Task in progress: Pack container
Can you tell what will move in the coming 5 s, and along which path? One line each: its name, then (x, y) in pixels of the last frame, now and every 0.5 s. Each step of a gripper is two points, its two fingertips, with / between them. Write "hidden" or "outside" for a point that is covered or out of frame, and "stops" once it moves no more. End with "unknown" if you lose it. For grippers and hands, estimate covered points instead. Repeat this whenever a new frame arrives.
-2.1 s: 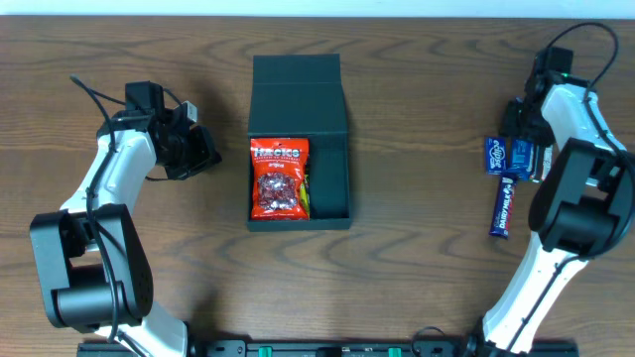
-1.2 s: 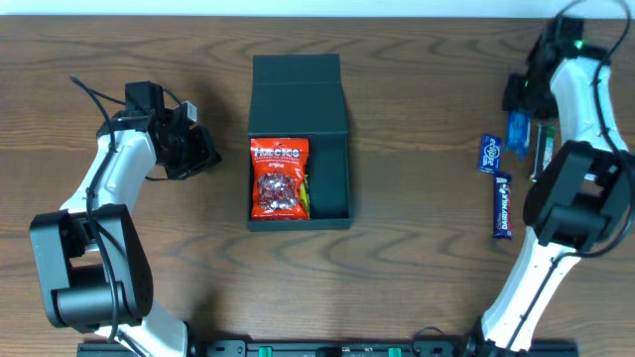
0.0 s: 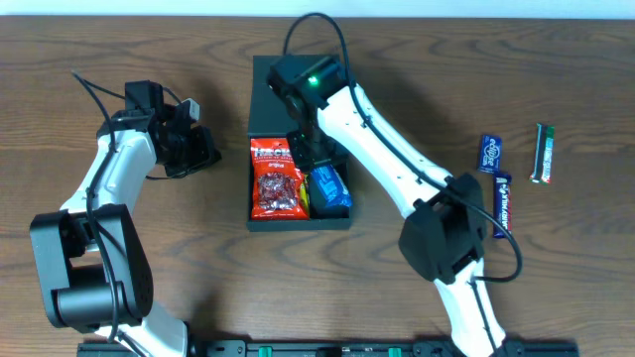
blue cookie pack: (324, 174) (336, 172) (329, 177) (323, 182) (320, 182) (319, 181) (319, 182) (318, 183) stops
robot's right gripper: (311, 170)/(330, 165) (323, 178)/(343, 178) (308, 182)/(326, 184) (308, 172)/(327, 175) (310, 174)/(328, 177) (307, 177)/(333, 178) (336, 173)/(336, 173) (326, 178)/(326, 178) (332, 178)/(332, 178) (513, 119)/(513, 119) (556, 149)/(589, 160)

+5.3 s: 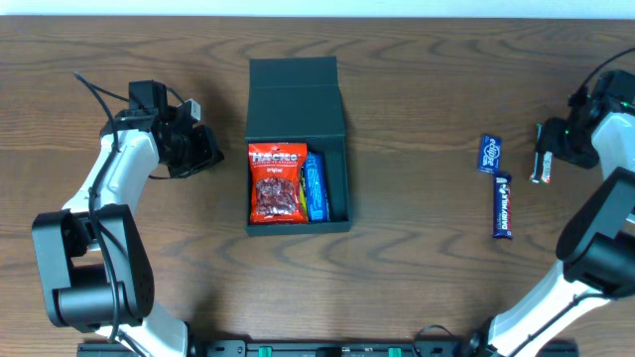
green and white snack bar: (543, 153) (542, 152) (536, 144) (530, 136) (414, 113) (334, 156) (331, 180) (340, 183) stops
robot's right gripper: (541, 145)/(568, 155) (531, 151)/(550, 157) (532, 154)/(545, 158) (525, 152)/(535, 155) (436, 80)/(447, 81) (320, 172)/(331, 170) (328, 179)/(338, 178) (329, 179)/(351, 177) (503, 126)/(524, 129) (493, 188)/(520, 193) (484, 195)/(509, 198)

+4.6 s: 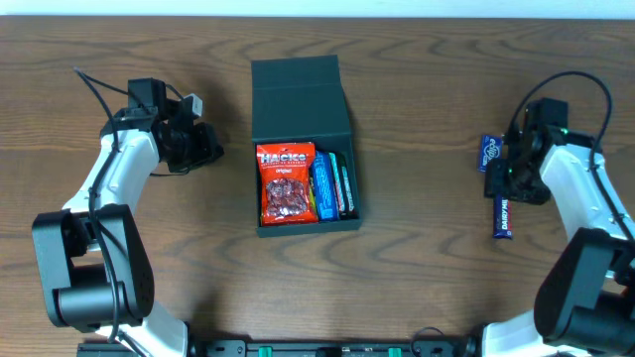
Dairy Milk chocolate bar: (503, 205) (503, 205) (503, 205) (502, 205) (497, 205) (480, 193) (415, 143) (342, 158) (343, 168) (344, 178) (344, 182)
robot's right gripper: (488, 191)/(516, 195) (484, 200)/(507, 203) (494, 202)/(513, 205) (489, 203)/(508, 206) (491, 204)/(502, 206) (479, 206)/(489, 208) (398, 131)/(408, 131) (334, 162)/(345, 162) (336, 173)/(347, 172) (341, 159)/(369, 156) (489, 124)/(514, 130)

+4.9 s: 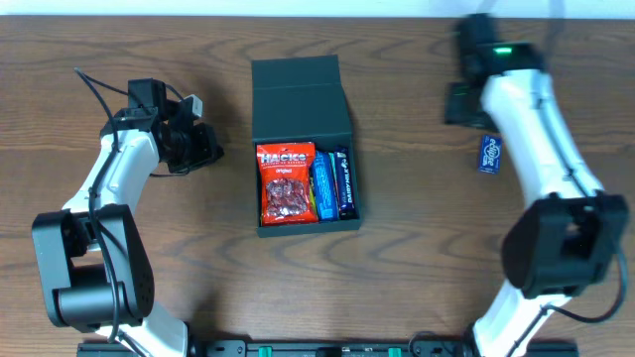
blue Eclipse gum pack: (490, 154) (490, 154) (490, 154) (490, 154) (484, 152) (469, 141) (361, 152) (334, 179) (334, 185) stops
robot's left gripper: (220, 149)/(221, 149) (220, 148)/(221, 148) (220, 148)/(221, 148) (220, 147)/(220, 147) (220, 147)/(220, 147) (220, 147)/(220, 147) (220, 147)/(220, 146) (220, 146)/(220, 146) (220, 147)/(221, 147) (232, 130)/(233, 130) (255, 97)/(256, 96)
robot's right gripper: (460, 119)/(486, 123) (483, 137)/(509, 143) (480, 148)/(505, 155) (477, 154)/(499, 160) (478, 156)/(495, 161) (459, 143)/(475, 147) (332, 149)/(349, 146) (321, 189)/(337, 186) (329, 172)/(332, 171) (387, 101)/(387, 101) (365, 114)/(365, 114)

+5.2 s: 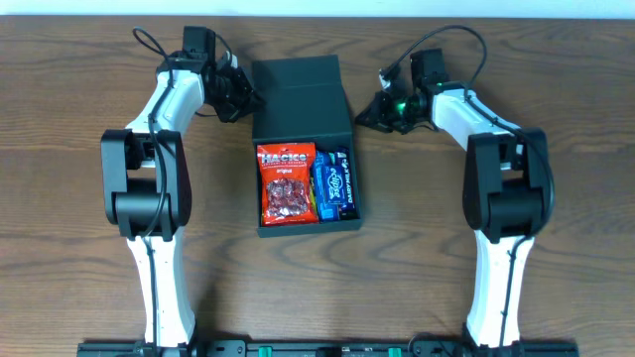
dark green box with hinged lid: (303, 146) (300, 145) (296, 144) (295, 132) (297, 137) (300, 158) (303, 178) (305, 186) stops
robot's left gripper: (264, 99)/(264, 98) (234, 75)/(234, 75) (226, 99)/(227, 99) (241, 85)/(241, 85) (259, 67)/(260, 67) (257, 41)/(257, 41) (280, 96)/(280, 96) (302, 160)/(302, 160) (271, 193)/(271, 194) (294, 199)/(294, 199) (296, 212)/(296, 212)
robot's right gripper: (358, 120)/(358, 120) (336, 115)/(336, 115) (329, 105)/(329, 105) (327, 106)/(327, 106) (335, 93)/(335, 93) (341, 82)/(341, 82) (387, 104)/(387, 104) (438, 148)/(438, 148) (385, 246)/(385, 246) (339, 265)/(339, 265) (326, 238)/(326, 238)

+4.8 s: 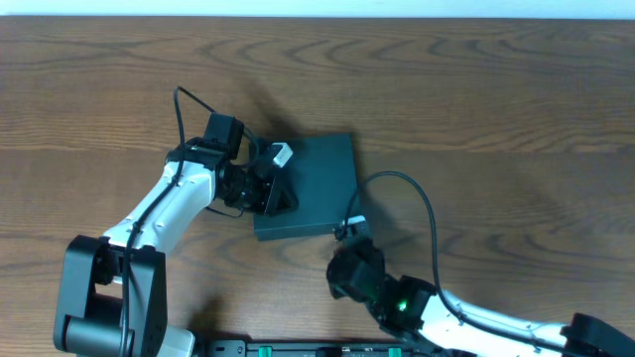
dark green box with hinged lid: (305, 186) (305, 186) (305, 185) (306, 183) (307, 181) (310, 180) (319, 180) stops
robot's left gripper: (296, 207)/(297, 207) (295, 215)/(296, 215) (291, 212)/(291, 212) (230, 172)/(231, 172) (255, 164)/(255, 164) (261, 170)/(261, 170) (270, 177)/(270, 177) (207, 150)/(211, 150) (141, 203)/(209, 226) (149, 227)/(211, 245) (145, 237)/(208, 253)
robot's right gripper: (335, 255)/(335, 255) (323, 237)/(323, 237) (326, 233)/(326, 233) (412, 183)/(412, 183) (362, 204)/(362, 204) (359, 203)/(359, 203) (370, 179)/(370, 179) (426, 132)/(434, 131) (459, 213)/(524, 190) (469, 176)/(505, 177) (449, 236)/(489, 254)

